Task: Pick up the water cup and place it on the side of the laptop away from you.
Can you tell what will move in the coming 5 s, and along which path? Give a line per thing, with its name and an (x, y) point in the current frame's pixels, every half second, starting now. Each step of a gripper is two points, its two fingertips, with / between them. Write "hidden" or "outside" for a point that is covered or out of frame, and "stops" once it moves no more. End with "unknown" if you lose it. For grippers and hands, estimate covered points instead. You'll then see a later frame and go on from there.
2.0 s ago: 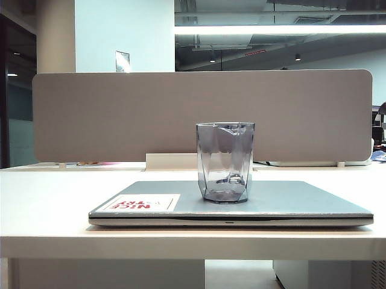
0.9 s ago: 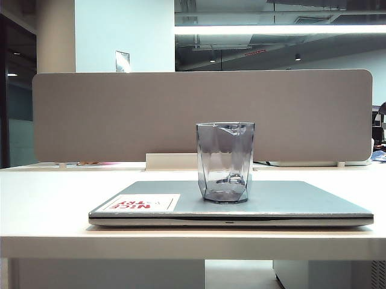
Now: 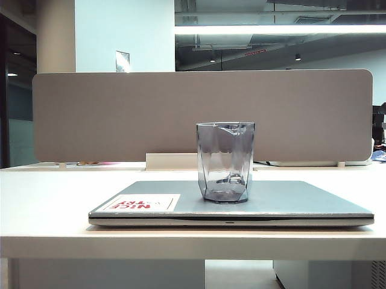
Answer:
clear faceted cup with handle: (226, 161) (226, 161) (226, 161) (226, 161) (226, 161) (226, 161) (220, 160) (220, 153) (222, 138) (224, 117) (228, 123)
robot's right gripper: outside outside (342, 103)/(342, 103) (300, 144)/(305, 147) (258, 160)/(265, 163) (241, 164)/(247, 166) (233, 164)/(239, 166) (235, 161)/(237, 162) (237, 159)/(238, 160) (245, 121)/(245, 121) (250, 98)/(251, 98)

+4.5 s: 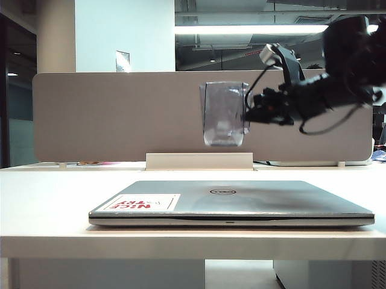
clear faceted cup with handle: (224, 113) (229, 124) (233, 134) (229, 137) (229, 154) (226, 160) stops
robot's right gripper: (245, 119)/(246, 119) (251, 100)/(252, 99) (257, 129)/(258, 129) (245, 136)/(246, 136) (246, 152)/(246, 152) (242, 157)/(244, 157) (242, 157)/(244, 156) (241, 153)/(246, 153) (242, 154)/(247, 155) (243, 155)/(248, 155) (243, 149)/(248, 150)

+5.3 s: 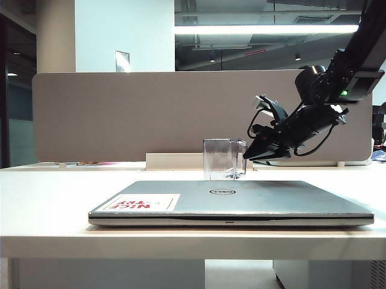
robot's right gripper: (244, 157)/(250, 158) (250, 148)/(250, 148) (263, 91)/(263, 91) (289, 33)/(289, 33) (339, 1)/(340, 1) (381, 7)/(381, 7) outside outside outside outside outside

